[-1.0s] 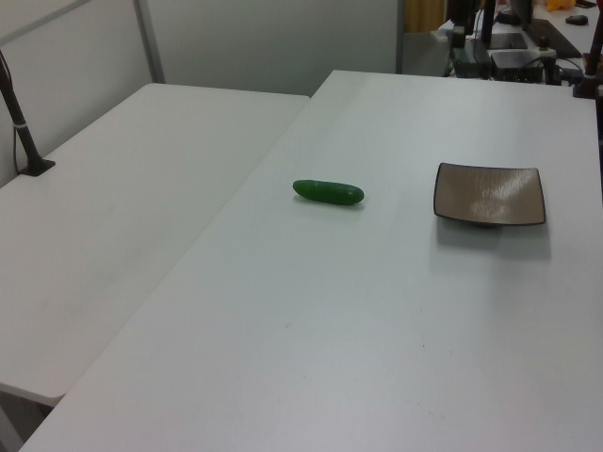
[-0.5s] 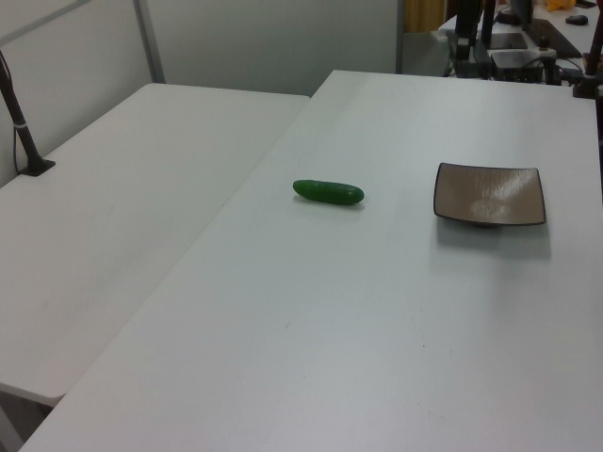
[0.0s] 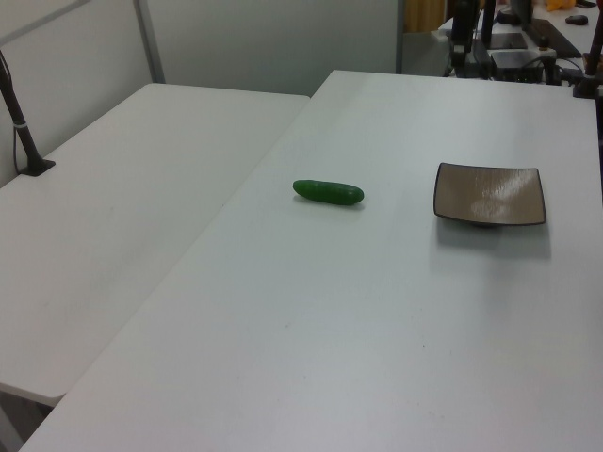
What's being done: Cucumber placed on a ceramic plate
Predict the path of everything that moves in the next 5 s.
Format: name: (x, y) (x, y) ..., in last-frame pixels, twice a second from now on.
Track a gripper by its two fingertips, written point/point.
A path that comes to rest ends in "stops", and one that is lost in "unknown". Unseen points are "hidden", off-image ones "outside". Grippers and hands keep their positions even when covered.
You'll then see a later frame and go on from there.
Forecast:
green cucumber: (328, 192) (328, 192) (328, 192) (328, 192) (328, 192) (328, 192) (327, 187) (327, 160) (358, 111) (431, 99) (478, 133)
gripper: (465, 53)/(458, 67) (423, 71)/(414, 86) (376, 98)/(364, 113) (349, 129)/(335, 145) (343, 156)/(329, 175) (339, 175)/(326, 195) (334, 189)/(328, 199) (327, 159)/(320, 168) (357, 107)/(350, 116) (439, 96)/(436, 105) (483, 134)/(483, 143)

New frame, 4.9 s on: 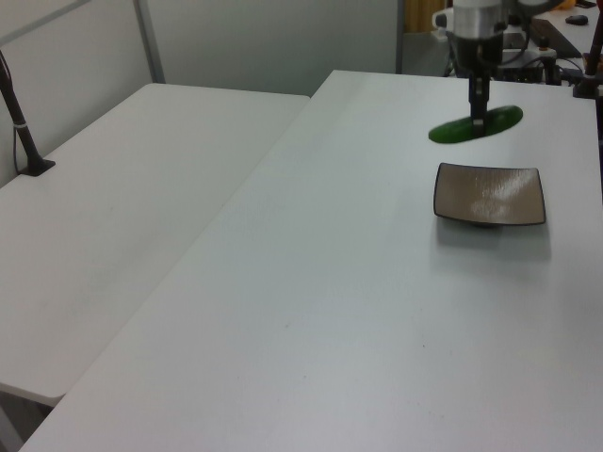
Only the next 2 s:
green cucumber: (476, 125) (487, 171) (487, 195) (487, 199) (487, 201)
gripper: (478, 127)/(478, 136) (489, 171)/(488, 180) (489, 195)/(489, 205) (489, 165)/(484, 186) (485, 60)/(477, 78)

